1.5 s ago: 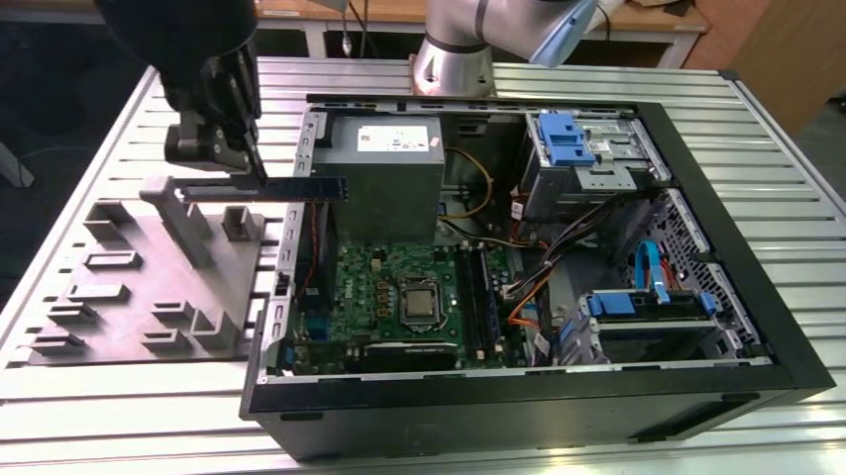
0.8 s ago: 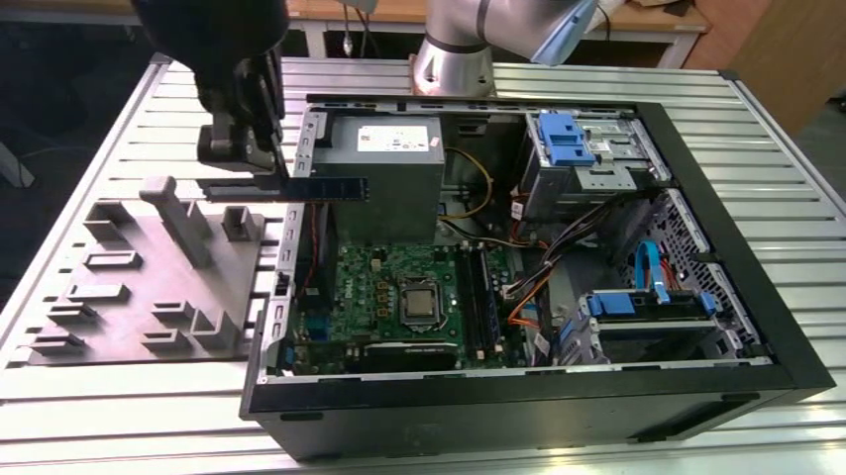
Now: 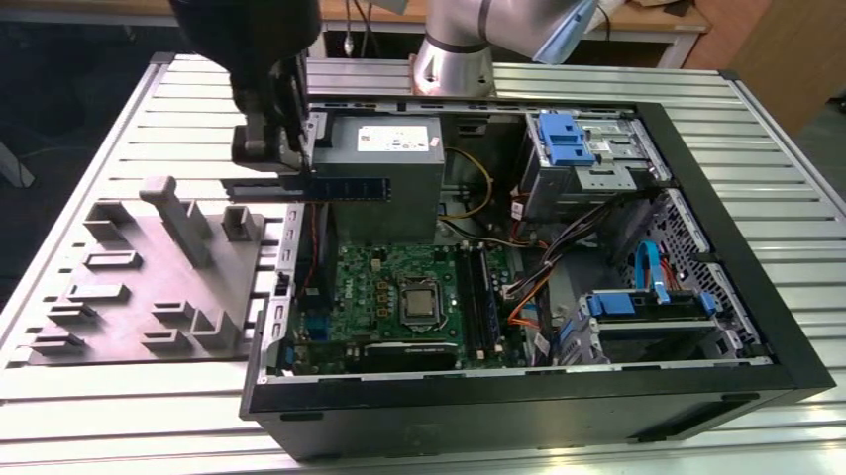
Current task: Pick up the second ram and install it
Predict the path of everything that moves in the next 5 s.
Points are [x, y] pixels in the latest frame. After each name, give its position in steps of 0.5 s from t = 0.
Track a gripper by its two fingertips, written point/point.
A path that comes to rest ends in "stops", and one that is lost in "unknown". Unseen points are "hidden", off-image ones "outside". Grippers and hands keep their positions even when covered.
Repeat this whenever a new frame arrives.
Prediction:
blue RAM stick: [305, 189] [322, 189] [339, 189] [356, 189] [376, 189] [397, 190] [418, 190] [419, 193] [420, 198] [424, 205] [426, 211]
gripper: [299, 185]/[299, 186] [313, 185]/[313, 186] [329, 185]/[329, 186] [352, 185]/[352, 186] [374, 185]/[374, 187] [397, 186]/[397, 187] [412, 186]/[412, 187] [412, 187]/[412, 188] [414, 194]/[414, 195] [417, 201]/[417, 203] [419, 208]/[419, 209]

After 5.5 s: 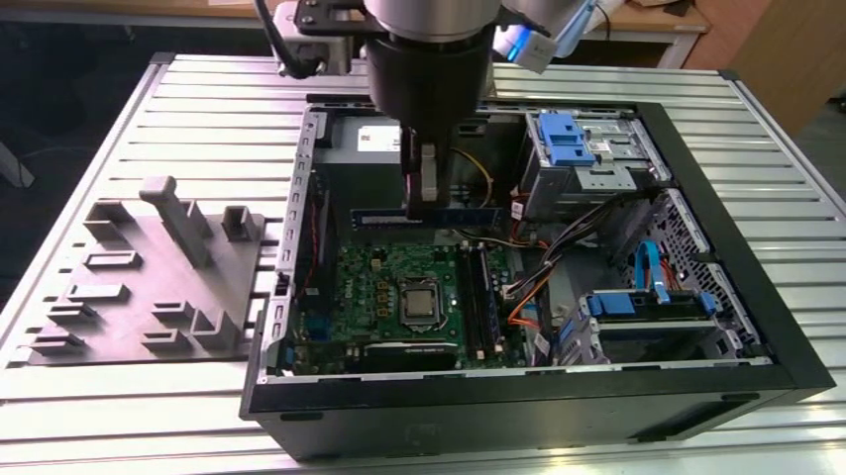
blue RAM stick: [427, 218] [425, 224] [424, 230] [424, 236] [423, 241] [422, 247] stops
gripper: [419, 215]/[419, 216] [418, 221]/[418, 222] [418, 227]/[418, 228] [418, 233]/[418, 234] [417, 238]/[417, 239] [416, 243]/[416, 245] stops

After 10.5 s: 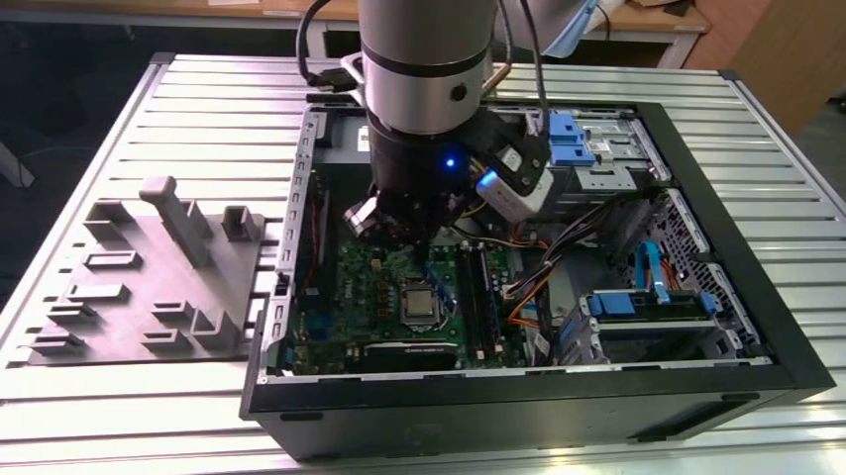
blue RAM stick: [419, 259] [419, 259] [418, 259] [418, 260] [418, 260] [418, 260] [418, 260] [422, 261] [427, 262] [434, 262] [441, 264]
gripper: [418, 256]/[417, 256] [418, 257]/[417, 257] [418, 258]/[417, 258] [418, 259]/[416, 259] [418, 259]/[416, 259] [418, 260]/[416, 260] [418, 260]/[416, 260] [420, 260]/[419, 260] [426, 259]/[425, 259] [432, 259]/[431, 259] [438, 259]/[437, 259]

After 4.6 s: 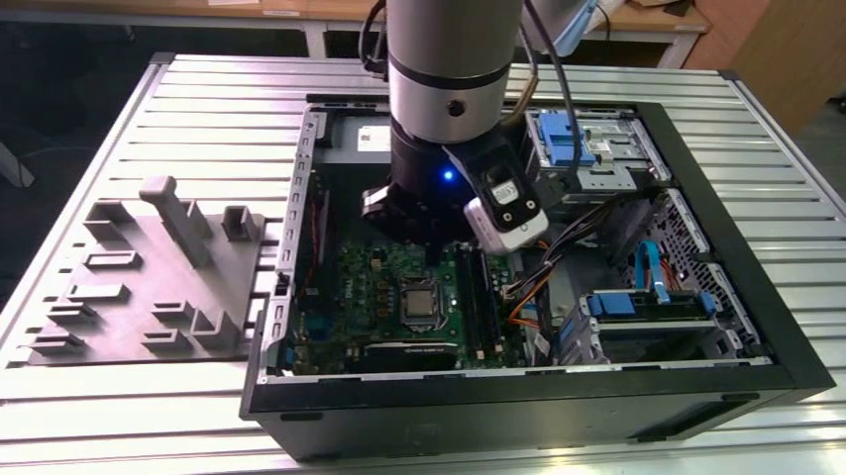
blue RAM stick: [435, 263] [442, 264] [449, 265] [457, 266] [464, 267] [471, 269] [477, 271] [482, 273] stops
gripper: [433, 259]/[432, 259] [439, 259]/[438, 259] [449, 259]/[448, 259] [455, 259]/[453, 259] [457, 261]/[456, 261] [465, 262]/[463, 262] [470, 263]/[469, 263] [475, 265]/[474, 265] stops

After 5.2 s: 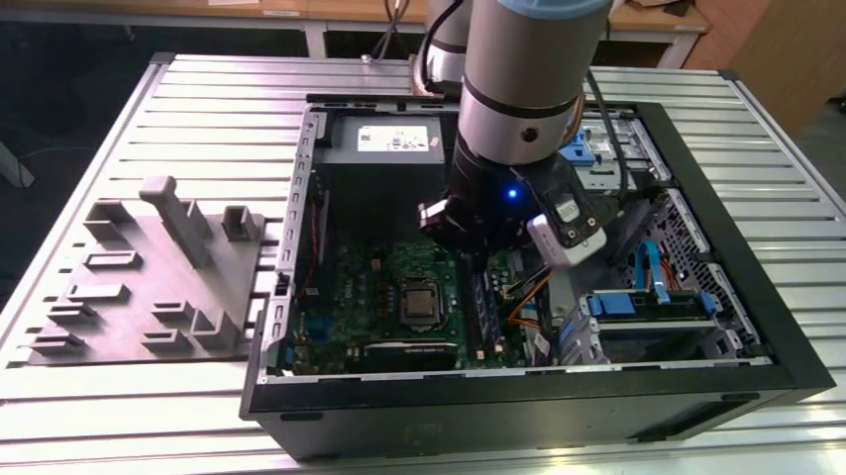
blue RAM stick: [484, 276] [483, 280] [482, 283] [481, 285] [481, 288] [482, 291] stops

